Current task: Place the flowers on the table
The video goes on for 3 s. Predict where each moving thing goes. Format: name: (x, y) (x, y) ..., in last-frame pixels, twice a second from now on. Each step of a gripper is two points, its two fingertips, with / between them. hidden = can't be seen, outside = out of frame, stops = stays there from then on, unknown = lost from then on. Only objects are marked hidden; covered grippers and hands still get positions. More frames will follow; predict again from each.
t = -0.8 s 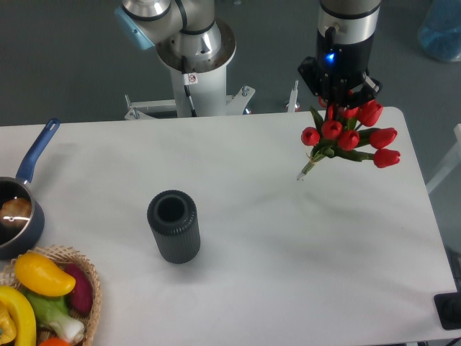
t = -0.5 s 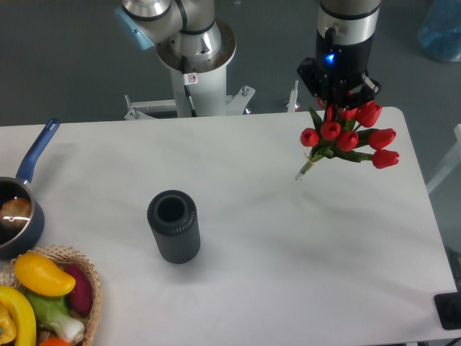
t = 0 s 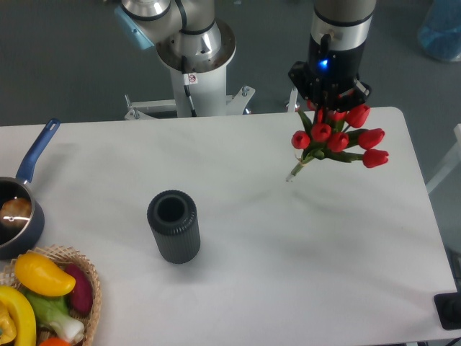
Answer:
red tulip bouquet: (336, 141) (301, 145) (266, 218) (267, 195) (262, 208) (257, 214) (254, 215)
gripper: (323, 119)/(323, 119) (289, 122)/(289, 122) (258, 156)/(258, 156) (260, 169)/(260, 169) (271, 191)/(269, 190) (293, 196)/(255, 176) (312, 190)/(271, 171)

